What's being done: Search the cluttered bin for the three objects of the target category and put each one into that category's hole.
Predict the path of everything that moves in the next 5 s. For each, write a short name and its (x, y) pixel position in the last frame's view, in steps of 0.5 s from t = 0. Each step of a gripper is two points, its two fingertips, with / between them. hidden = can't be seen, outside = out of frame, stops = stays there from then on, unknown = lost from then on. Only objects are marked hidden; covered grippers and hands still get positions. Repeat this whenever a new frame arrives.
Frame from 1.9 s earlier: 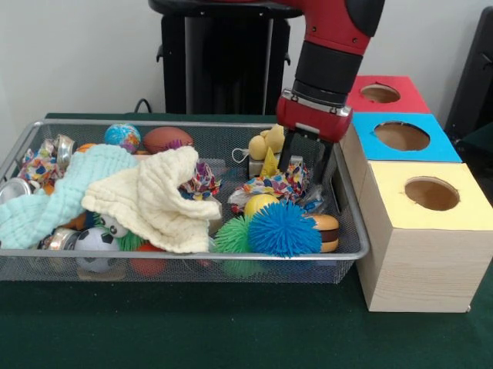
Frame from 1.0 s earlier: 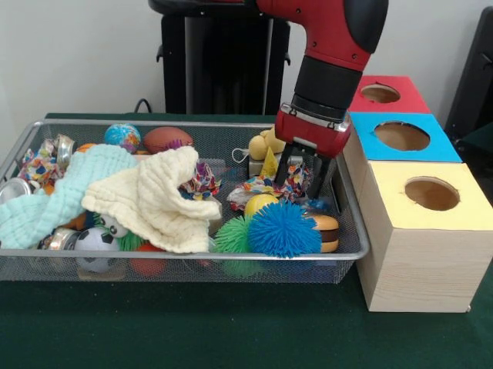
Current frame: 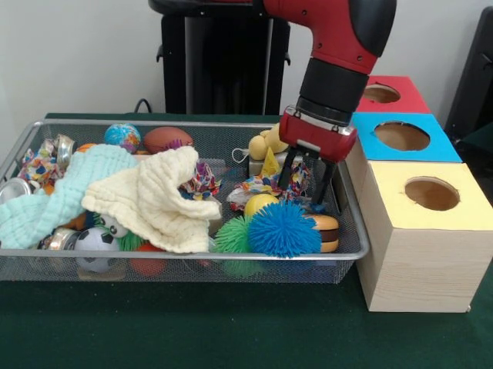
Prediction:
gripper: (307, 199)/(283, 188) (328, 184)/(302, 173) (313, 187)/(288, 176) (296, 200)/(271, 189) (317, 207)/(292, 196) (331, 211)/(308, 200) (329, 214)/(307, 203) (330, 212)/(308, 201) (340, 197)/(318, 186) (340, 183)/(318, 171) (317, 185)/(297, 173)

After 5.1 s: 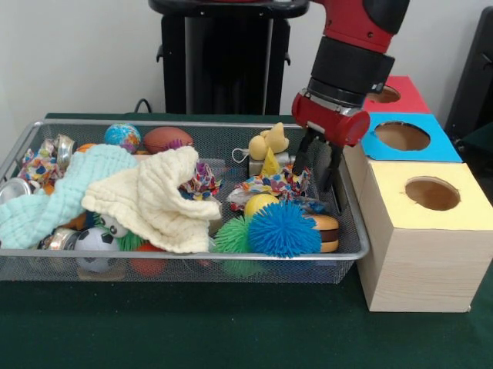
crushed clear plastic bottle with blue label: (309, 208) (309, 208) (309, 208) (308, 208) (305, 209) (301, 208) (302, 207) (306, 205) (314, 187) (323, 163) (320, 146)
yellow tennis ball: (263, 211) (263, 211) (263, 211) (263, 211) (259, 212) (246, 209) (241, 207) stops
gripper: (316, 185)/(295, 173) (292, 196)/(273, 183) (307, 202)/(288, 190) (315, 202)/(297, 190) (312, 206)/(294, 194) (303, 214)/(284, 203) (303, 213)/(287, 204) (305, 208)/(292, 201) (312, 174)/(311, 173) (319, 147)/(318, 146) (314, 133)/(313, 132)

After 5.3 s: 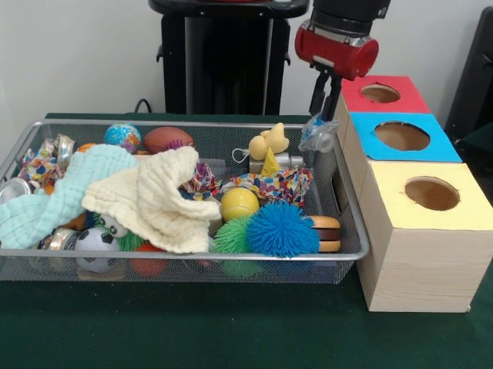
crushed clear plastic bottle with blue label: (318, 134) (340, 101) (372, 82) (382, 86) (384, 95) (385, 105) (385, 115) (389, 123) (396, 127) (400, 130) (398, 140)
gripper: (315, 116)/(314, 115) (334, 86)/(333, 86) (370, 61)/(368, 60) (388, 63)/(387, 63) (383, 76)/(381, 75) (385, 82)/(384, 81) (383, 95)/(382, 94) (384, 102)/(382, 102) (398, 103)/(396, 102) (401, 109)/(399, 109) (416, 116)/(387, 107)

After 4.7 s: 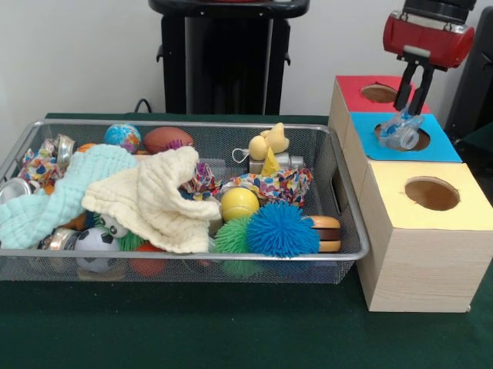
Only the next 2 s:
crushed clear plastic bottle with blue label: (401, 131) (398, 143) hidden hidden hidden
gripper: (401, 109)/(400, 109) (416, 117)/(388, 107) (414, 118)/(386, 109) (403, 113)/(375, 103) (360, 92)/(330, 83)

